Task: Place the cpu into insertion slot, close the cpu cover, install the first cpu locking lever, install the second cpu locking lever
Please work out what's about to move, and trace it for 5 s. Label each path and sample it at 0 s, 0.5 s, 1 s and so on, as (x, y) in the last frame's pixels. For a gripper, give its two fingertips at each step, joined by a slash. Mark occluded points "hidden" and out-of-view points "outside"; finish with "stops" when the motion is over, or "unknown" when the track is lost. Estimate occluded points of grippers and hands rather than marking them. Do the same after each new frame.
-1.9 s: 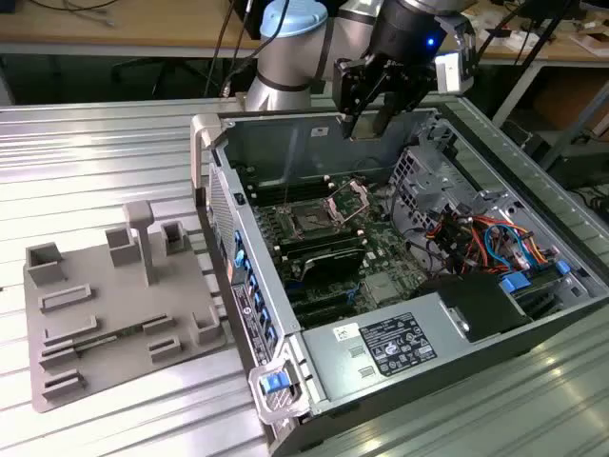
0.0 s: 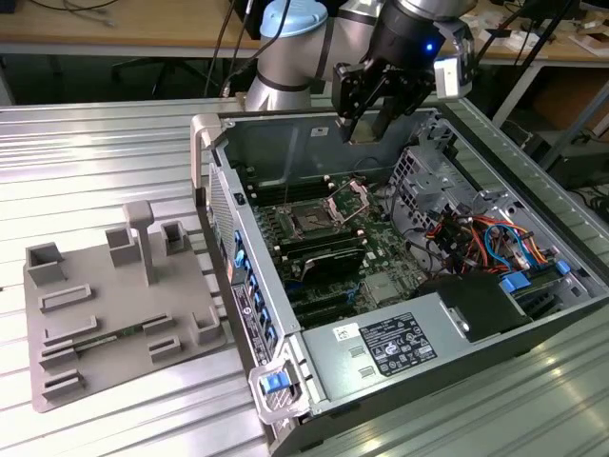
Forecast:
gripper: (374, 135)/(346, 137) (374, 136)/(346, 137) (372, 140)/(344, 142) (372, 140)/(344, 142) (371, 142)/(343, 144) (371, 142)/(343, 144) stops

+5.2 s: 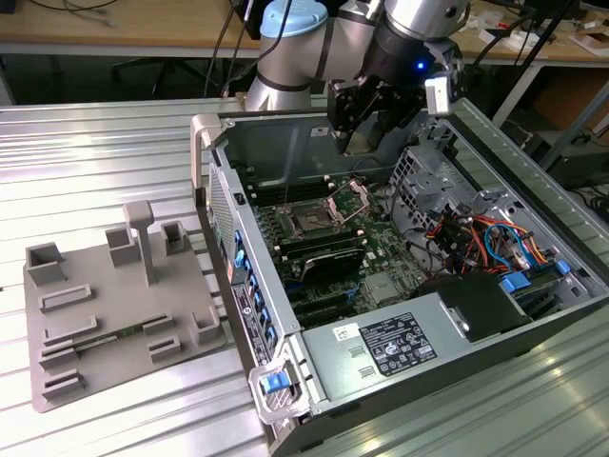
square silver CPU: (360, 143) (360, 144) (360, 145) (360, 145) (359, 145) (359, 146) (358, 148) (357, 150) (356, 152) stops
gripper: (369, 146)/(341, 148) (369, 147)/(341, 149) (368, 147)/(341, 149) (368, 148)/(341, 150) (368, 149)/(341, 151) (368, 149)/(341, 151) (365, 155)/(338, 158) (365, 156)/(338, 159) (364, 156)/(337, 159) (363, 156)/(337, 158) (361, 161)/(335, 163)

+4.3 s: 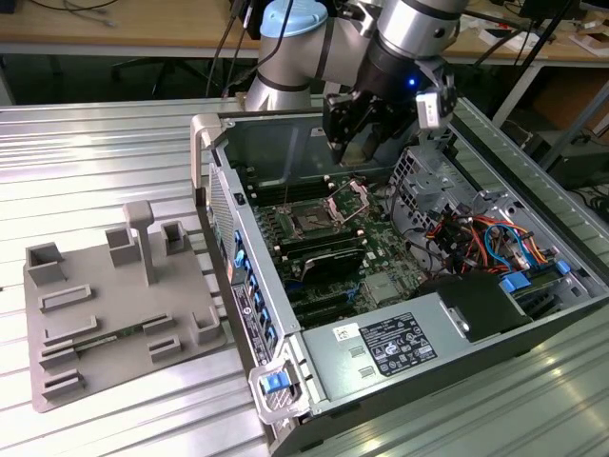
square silver CPU: (355, 153) (354, 155) (353, 157) (351, 159) (350, 161) (349, 162) stops
gripper: (364, 156)/(337, 158) (363, 157)/(336, 159) (361, 161)/(335, 163) (361, 162)/(334, 164) (359, 163)/(333, 166) (358, 165)/(332, 168) stops

